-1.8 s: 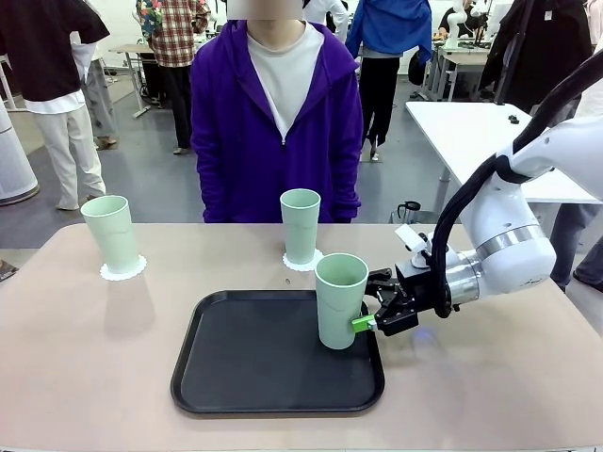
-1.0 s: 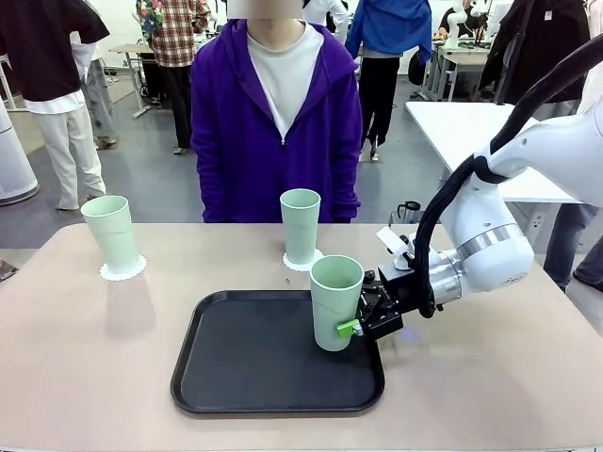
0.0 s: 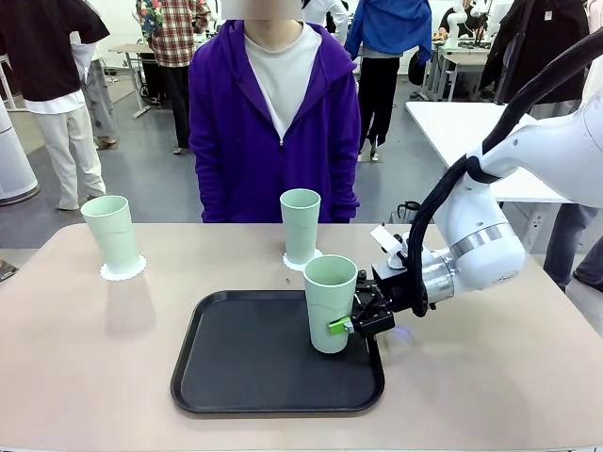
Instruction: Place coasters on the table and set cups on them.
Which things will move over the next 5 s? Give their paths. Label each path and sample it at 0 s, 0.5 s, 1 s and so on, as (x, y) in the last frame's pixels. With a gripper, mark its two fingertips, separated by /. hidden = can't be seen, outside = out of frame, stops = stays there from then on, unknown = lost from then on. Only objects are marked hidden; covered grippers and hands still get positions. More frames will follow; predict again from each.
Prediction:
light green plastic cup: (330, 303) (345, 278) (393, 199) (403, 181) (449, 179) (472, 178) (486, 177) (486, 189) (482, 205) (478, 220) (474, 231)
robot's right gripper: (318, 314)/(320, 320) (324, 293)/(334, 318) (381, 200)/(391, 216) (388, 188)/(397, 204) (424, 187)/(429, 199) (475, 181)/(474, 192) (478, 181)/(477, 192) (479, 181)/(477, 192) (471, 205)/(471, 221) (467, 222)/(469, 240) (464, 232)/(466, 250)

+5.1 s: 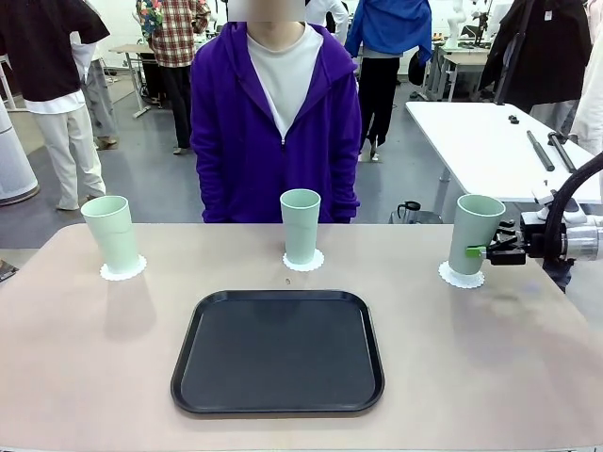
robot's right gripper: (464, 234)/(465, 251) (461, 239)/(463, 253) (461, 240)/(462, 253) (461, 241)/(463, 254) (463, 242)/(466, 258) (465, 245)/(467, 262) (470, 247)/(472, 264) (481, 249)/(482, 268) (506, 247)/(505, 264) (555, 224)/(543, 240) (590, 193)/(564, 210)

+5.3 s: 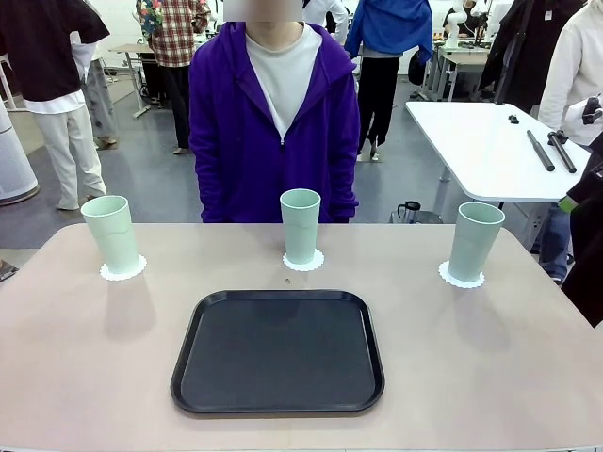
robot's right gripper: (593, 190)/(564, 207) (594, 191)/(565, 207) (594, 191)/(565, 207) outside/(582, 216) outside outside outside outside outside stops

